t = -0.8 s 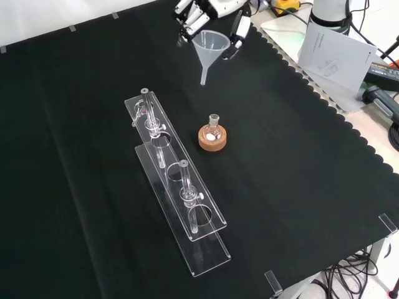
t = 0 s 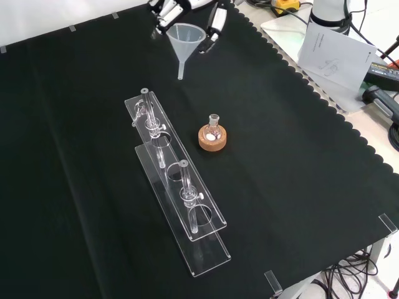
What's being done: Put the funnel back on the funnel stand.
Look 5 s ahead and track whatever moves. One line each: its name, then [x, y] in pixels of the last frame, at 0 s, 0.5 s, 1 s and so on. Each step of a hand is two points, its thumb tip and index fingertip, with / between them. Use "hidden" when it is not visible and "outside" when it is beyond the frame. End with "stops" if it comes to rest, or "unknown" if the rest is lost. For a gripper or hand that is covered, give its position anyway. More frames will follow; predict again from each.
translucent plastic funnel: [185, 44] [168, 46] [152, 49] [142, 56] [142, 67] [144, 70] [144, 78] [145, 85] [144, 90] [142, 96] [141, 100]
white five-fingered robot hand: [201, 52]/[155, 37] [185, 55]/[139, 40] [170, 58]/[122, 43] [159, 66]/[112, 52] [160, 75]/[112, 64] [161, 79]/[113, 69] [161, 87]/[114, 79] [163, 94]/[116, 87] [173, 91]/[120, 81] [188, 82]/[127, 68] [203, 71]/[135, 51]

